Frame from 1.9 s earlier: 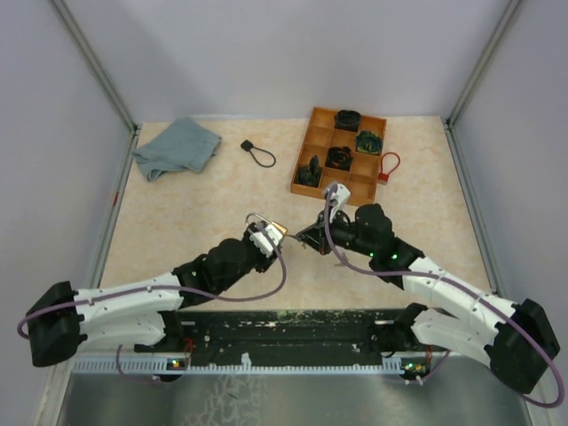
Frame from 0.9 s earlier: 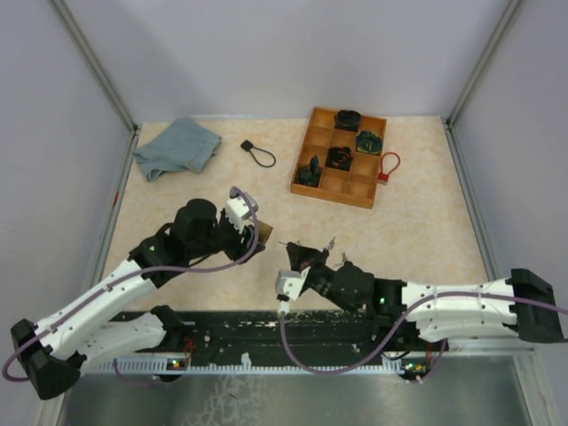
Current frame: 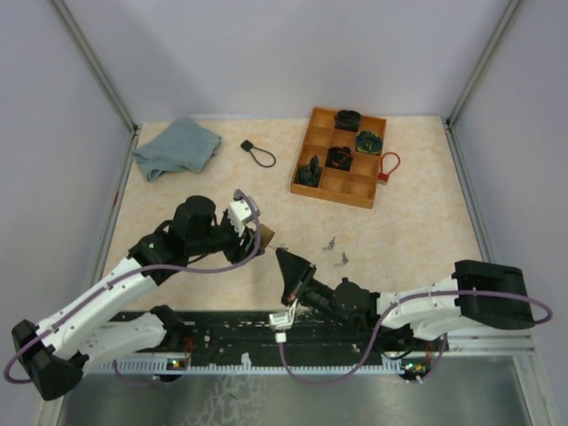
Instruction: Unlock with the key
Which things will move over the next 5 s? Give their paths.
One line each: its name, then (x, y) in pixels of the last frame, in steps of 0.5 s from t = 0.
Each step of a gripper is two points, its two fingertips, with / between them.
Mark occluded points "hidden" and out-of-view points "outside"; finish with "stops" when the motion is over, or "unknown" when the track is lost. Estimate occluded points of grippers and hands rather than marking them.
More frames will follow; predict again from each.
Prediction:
silver padlock keys on ring: (279, 248) (280, 247) (281, 245) (282, 246) (283, 246) (284, 246) (282, 246) (279, 247) (277, 247) (273, 244) (269, 241)
robot's right gripper: (275, 251)/(275, 251) (274, 251)/(274, 250) (277, 247)/(277, 247) (276, 248)/(276, 248) (277, 249)/(277, 248) (277, 249)/(277, 249) (277, 249)/(277, 249) (271, 251)/(271, 251) (271, 254)/(268, 251) (276, 263)/(278, 248) (290, 242)/(305, 221)

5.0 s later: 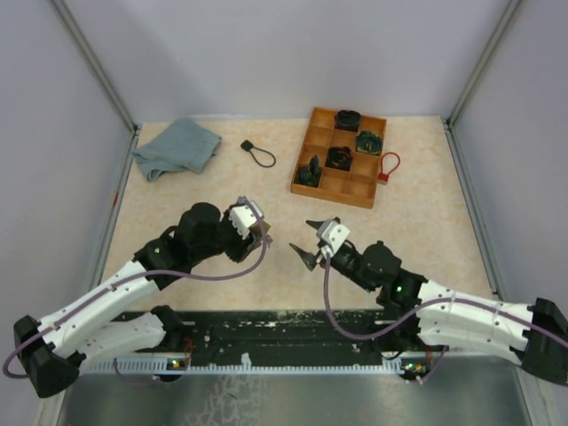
brass padlock: (254, 225) (264, 231) (267, 227) (266, 221) (268, 220) (268, 219) (266, 221) (261, 220) (261, 224) (267, 230) (270, 229)
silver padlock keys on ring: (269, 241) (280, 246) (287, 241) (289, 241) (288, 241) (287, 241) (285, 243) (281, 242) (282, 242) (286, 250) (288, 252)
robot's left gripper: (250, 228)/(260, 242) (261, 234)/(270, 249) (266, 233)/(274, 249) (266, 228)/(275, 243) (268, 227)/(278, 242) (269, 228)/(279, 243) (267, 229)/(276, 245) (264, 225)/(275, 239) (263, 226)/(276, 241) (270, 238)/(280, 253) (275, 239)/(284, 254)
robot's right gripper: (290, 242)/(305, 221) (284, 238)/(293, 230) (282, 239)/(286, 236) (288, 242)/(293, 238) (284, 241)/(287, 239) (284, 239)/(284, 239) (280, 241)/(280, 241) (277, 238)/(277, 238) (284, 231)/(284, 231) (282, 232)/(292, 225) (277, 242)/(283, 237)

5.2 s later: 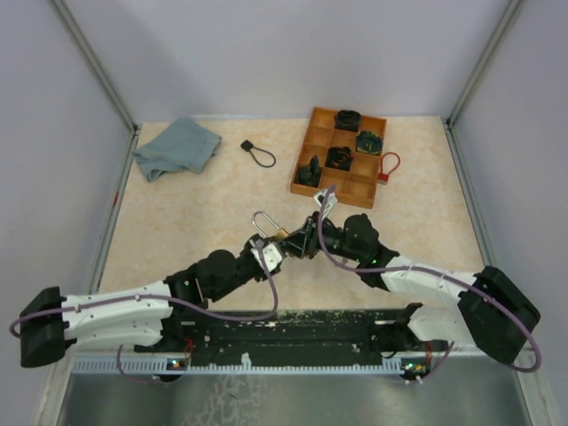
brass padlock: (271, 228) (279, 233) (284, 237) (276, 245) (269, 245) (269, 229) (271, 223) stops
silver padlock keys on ring: (288, 251) (298, 253) (306, 254) (298, 260) (288, 259) (286, 244) (287, 237) stops
robot's left gripper: (276, 238)/(286, 253) (265, 231)/(280, 248) (246, 214)/(265, 226) (245, 220)/(264, 228) (218, 207)/(242, 215) (211, 212)/(236, 221) (210, 212)/(234, 221) (217, 213)/(241, 221) (225, 189)/(254, 192) (238, 167)/(255, 165) (244, 157)/(255, 156)
robot's right gripper: (276, 243)/(279, 240) (285, 237)/(288, 235) (290, 240)/(293, 238) (283, 248)/(286, 246) (266, 247)/(269, 246) (274, 227)/(277, 227) (279, 218)/(288, 219) (295, 206)/(315, 205) (326, 214)/(352, 212) (339, 215)/(367, 213) (339, 218)/(366, 215)

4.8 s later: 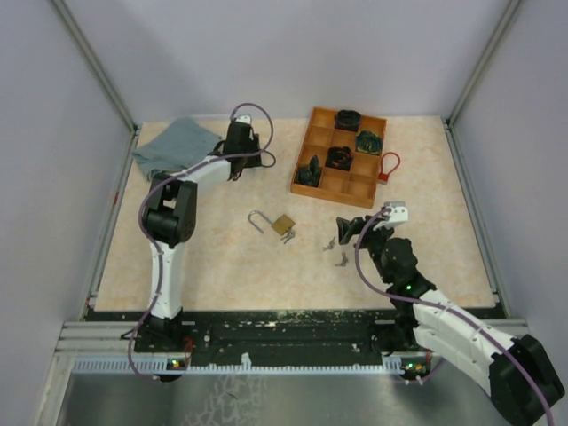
black cable lock: (257, 154) (257, 154) (254, 162) (248, 178) (255, 200) (274, 229) (277, 244) (273, 249) (276, 255) (277, 252) (280, 228)
robot's left gripper: (244, 159)/(256, 158) (246, 156)/(256, 156) (246, 163)/(246, 163) (239, 171)/(239, 171) (248, 196)/(248, 196) (272, 229)/(272, 229) (270, 243)/(270, 243) (271, 243)/(271, 243) (274, 248)/(274, 248) (272, 237)/(274, 250) (255, 214)/(268, 228)
robot's right gripper: (339, 217)/(366, 215) (338, 218)/(366, 216) (338, 219)/(365, 217) (331, 222)/(357, 217) (314, 223)/(336, 215) (301, 234)/(319, 223) (291, 236)/(305, 225) (289, 246)/(297, 237) (288, 244)/(290, 241) (288, 241)/(290, 239) (301, 223)/(303, 222)

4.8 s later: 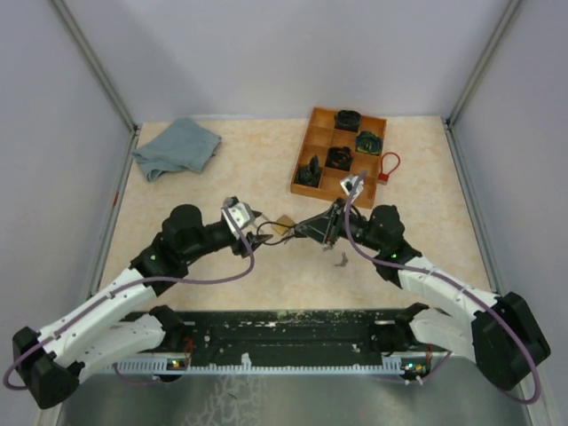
black cable lock: (280, 233) (278, 219) (276, 210) (270, 212) (267, 217) (270, 223) (271, 232) (271, 240) (263, 244) (252, 247) (248, 248)
robot's left gripper: (262, 215)/(272, 234) (254, 220)/(266, 223) (263, 217)/(269, 218) (265, 212)/(265, 212) (258, 214)/(258, 214) (267, 221)/(267, 221) (270, 228)/(270, 228) (273, 235)/(273, 235) (243, 223)/(258, 229) (210, 210)/(233, 217) (209, 212)/(232, 219)
robot's right gripper: (296, 225)/(299, 223) (298, 214)/(300, 213) (299, 210)/(300, 209) (290, 215)/(291, 214) (282, 227)/(287, 221) (282, 249)/(290, 238) (283, 254)/(291, 236) (281, 260)/(282, 253) (276, 262)/(277, 259) (262, 265)/(264, 263) (253, 260)/(262, 256)

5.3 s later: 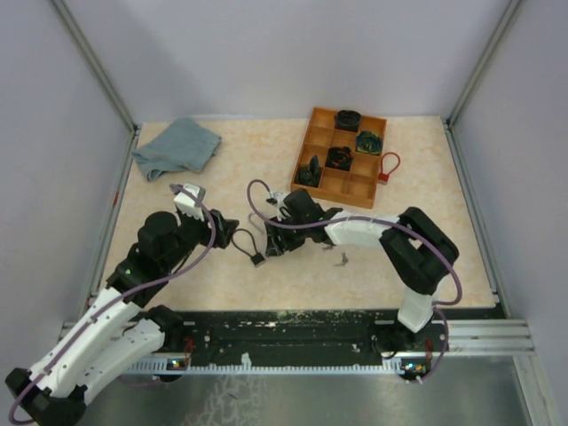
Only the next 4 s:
small silver keys: (329, 244) (329, 244) (329, 244) (328, 248) (308, 241) (293, 238) (286, 242) stops
robot's left gripper: (216, 213)/(237, 220) (236, 225)/(253, 231) (243, 227)/(259, 233) (247, 229)/(262, 235) (251, 236)/(264, 239) (259, 240)/(269, 245) (267, 239)/(273, 248) (278, 241)/(281, 251) (281, 247)/(281, 247)
robot's right gripper: (267, 255)/(278, 249) (313, 244)/(324, 240) (330, 244)/(335, 243) (330, 246)/(331, 245) (309, 245)/(310, 244) (290, 233)/(290, 232) (283, 239)/(284, 238) stops

